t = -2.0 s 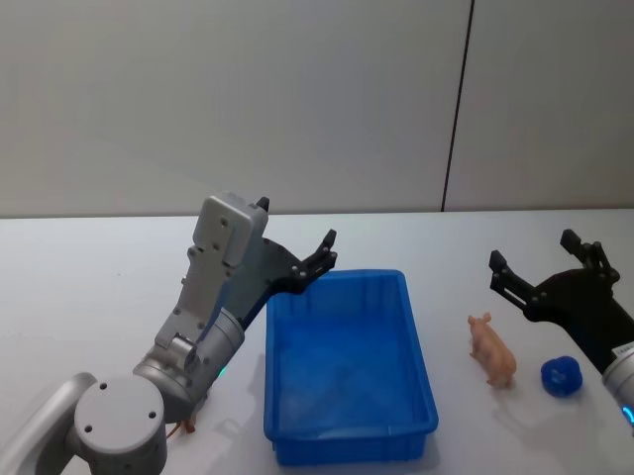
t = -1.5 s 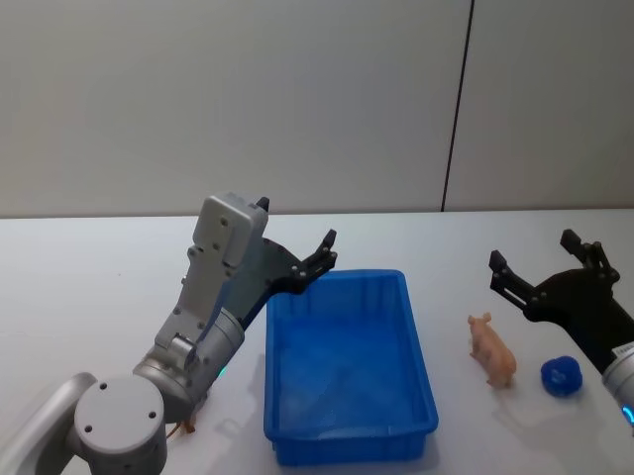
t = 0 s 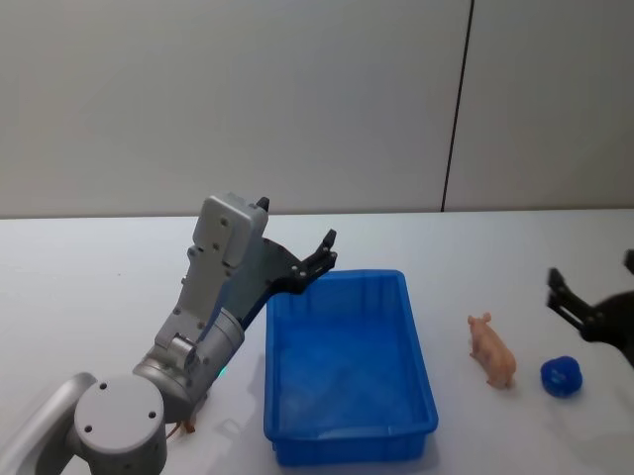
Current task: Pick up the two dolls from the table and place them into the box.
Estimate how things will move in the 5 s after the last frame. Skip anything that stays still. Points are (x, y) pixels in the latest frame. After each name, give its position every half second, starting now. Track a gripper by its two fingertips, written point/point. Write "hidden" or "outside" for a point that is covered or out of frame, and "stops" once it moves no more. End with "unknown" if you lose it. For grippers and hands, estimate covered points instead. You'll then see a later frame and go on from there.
round blue toy: (561, 377) (561, 377) (561, 377) (561, 377) (561, 377) (561, 377) (565, 376) (566, 348) (565, 314) (564, 279) (522, 273)
robot's right gripper: (551, 277)/(623, 259) (597, 326)/outside (578, 363)/outside (569, 374)/outside (542, 383)/(604, 364) (538, 381)/(595, 366) (545, 376)/(582, 367) (550, 372)/(581, 365) (561, 324)/(588, 319) (554, 272)/(577, 268) (509, 269)/(527, 263)

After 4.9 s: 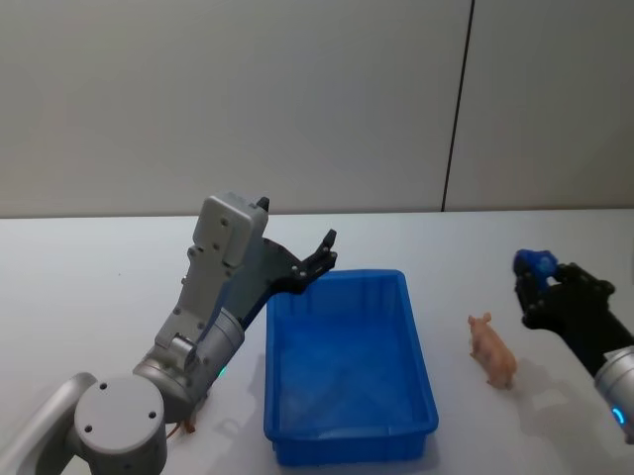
round blue toy: (535, 269) (473, 290) (394, 338) (312, 396) (374, 416) (391, 417) stops
robot's right gripper: (520, 266)/(539, 261) (460, 290)/(478, 282) (381, 340)/(397, 327) (289, 415)/(323, 373) (256, 453)/(299, 391) (251, 455)/(294, 391) (310, 387)/(357, 331) (396, 340)/(450, 294) (476, 325)/(537, 289) (494, 337)/(556, 305) (470, 338)/(529, 309)

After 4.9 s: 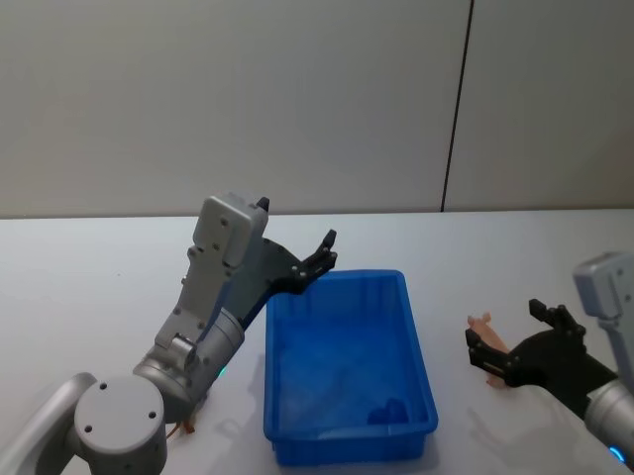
pink toy pig: (492, 351) (492, 351) (492, 351) (492, 351) (491, 351) (485, 351) (475, 350) (467, 326) (450, 288) (418, 300) (386, 311)
robot's right gripper: (471, 339)/(529, 309) (473, 339)/(531, 314) (455, 349)/(510, 326) (459, 352)/(514, 331) (450, 361)/(504, 339) (453, 361)/(492, 345) (459, 359)/(485, 349) (449, 338)/(475, 326) (434, 283)/(459, 268) (394, 252)/(418, 232) (359, 286)/(379, 265)

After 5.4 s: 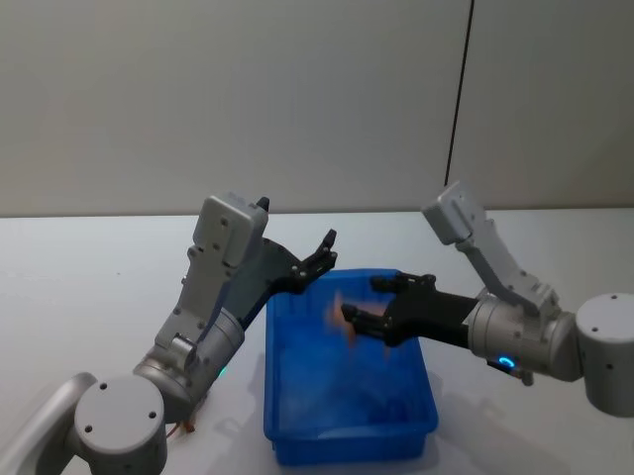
robot's left gripper: (266, 200)/(329, 232) (266, 200)/(329, 232) (266, 200)/(329, 232) (265, 201)/(329, 232) (239, 229)/(303, 256) (190, 294)/(256, 313) (154, 368)/(223, 381) (142, 382)/(208, 393) (144, 378)/(206, 389) (154, 375)/(210, 387) (170, 378)/(199, 384)
robot's right gripper: (350, 313)/(373, 288) (340, 331)/(379, 291) (370, 297)/(413, 259) (436, 263)/(486, 233) (519, 240)/(578, 218) (581, 229)/outside (603, 226)/outside (609, 225)/outside stops

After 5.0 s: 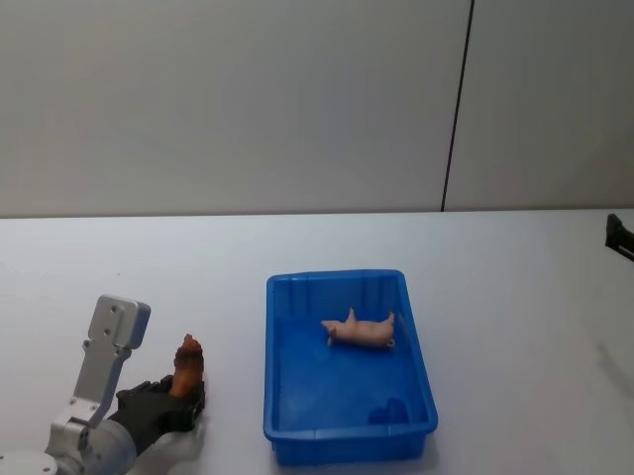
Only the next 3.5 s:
brown toy lion: (186, 377) (184, 358) (188, 305) (228, 240) (286, 239) (325, 330) (336, 384) (336, 384)
robot's left gripper: (170, 378)/(199, 384) (172, 364)/(194, 369) (174, 301)/(197, 306) (218, 234)/(240, 241) (284, 230)/(304, 238) (312, 265)/(336, 274) (308, 269)/(353, 286) (284, 233)/(336, 252)

